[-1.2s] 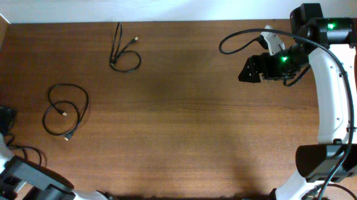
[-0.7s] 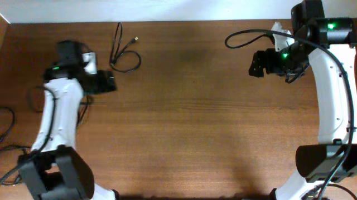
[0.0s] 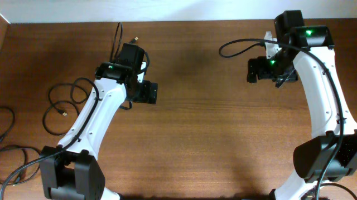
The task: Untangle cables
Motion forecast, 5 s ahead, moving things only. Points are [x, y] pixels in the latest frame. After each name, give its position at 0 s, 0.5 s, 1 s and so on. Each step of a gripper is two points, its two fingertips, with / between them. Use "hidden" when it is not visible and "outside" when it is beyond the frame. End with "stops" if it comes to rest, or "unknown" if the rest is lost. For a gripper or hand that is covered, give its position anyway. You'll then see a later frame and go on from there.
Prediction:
robot's left gripper: [125, 96]/[153, 97] [125, 96]/[153, 97] [124, 96]/[151, 98] [124, 95]/[152, 98] [120, 98]/[149, 104] [109, 110]/[140, 114] [104, 121]/[134, 123] stops
robot's right gripper: [248, 79]/[274, 79] [247, 80]/[275, 80] [247, 80]/[275, 80] [247, 80]/[275, 80] [247, 80]/[275, 80] [247, 80]/[275, 80] [247, 80]/[275, 80] [247, 80]/[275, 80] [247, 80]/[275, 80] [247, 72]/[275, 72] [240, 73]/[267, 70]

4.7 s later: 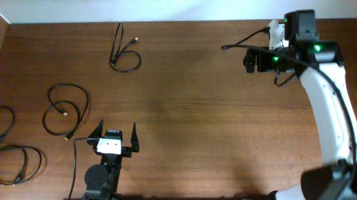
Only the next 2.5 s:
robot's right gripper: [244, 62]/[272, 61] [242, 81]/[269, 77] [244, 110]/[272, 103] [245, 121]/[273, 113] [244, 125]/[272, 118] [244, 125]/[272, 118]

